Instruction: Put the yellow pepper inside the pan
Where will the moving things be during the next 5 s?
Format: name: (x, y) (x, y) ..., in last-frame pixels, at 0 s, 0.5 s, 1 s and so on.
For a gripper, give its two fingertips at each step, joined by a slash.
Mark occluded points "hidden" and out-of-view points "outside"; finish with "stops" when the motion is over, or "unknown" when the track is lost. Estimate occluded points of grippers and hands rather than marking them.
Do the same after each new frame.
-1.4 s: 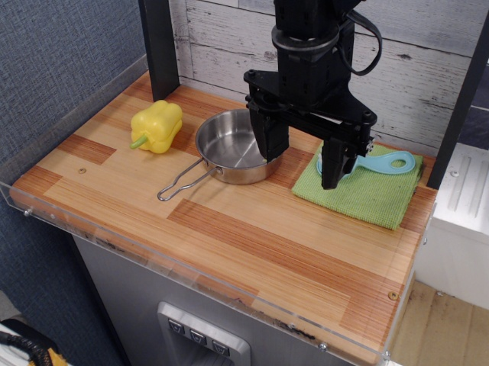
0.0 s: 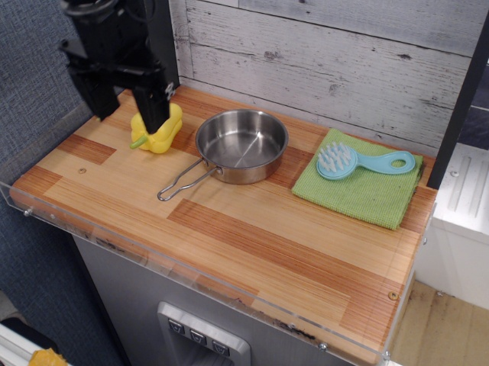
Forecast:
yellow pepper: (157, 127) (157, 127) (157, 127) (162, 122) (170, 115) (177, 108) (181, 101) (184, 101) (184, 101) (186, 82) (222, 78)
black gripper: (105, 117)/(154, 132) (103, 124)/(149, 136) (101, 129)/(145, 140) (114, 129)/(157, 138) (135, 128)/(177, 132) (154, 127)/(194, 128) (164, 130)/(198, 130) (178, 135)/(192, 135) (180, 136)/(191, 136) (182, 121)/(192, 121) (215, 118)/(225, 118)

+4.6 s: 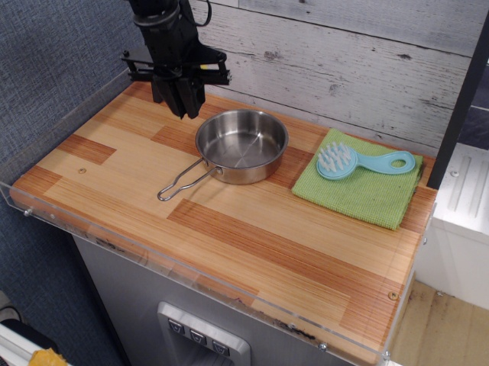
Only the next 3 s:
yellow pepper: (186, 79) (227, 85) (251, 120) (257, 137) (253, 141) (249, 145) (245, 149)
black gripper: (182, 117)/(193, 118) (220, 125)/(231, 125) (246, 157)/(257, 158) (250, 168)/(264, 170) (245, 148)/(276, 156) (240, 128)/(287, 141) (235, 108)/(299, 127)

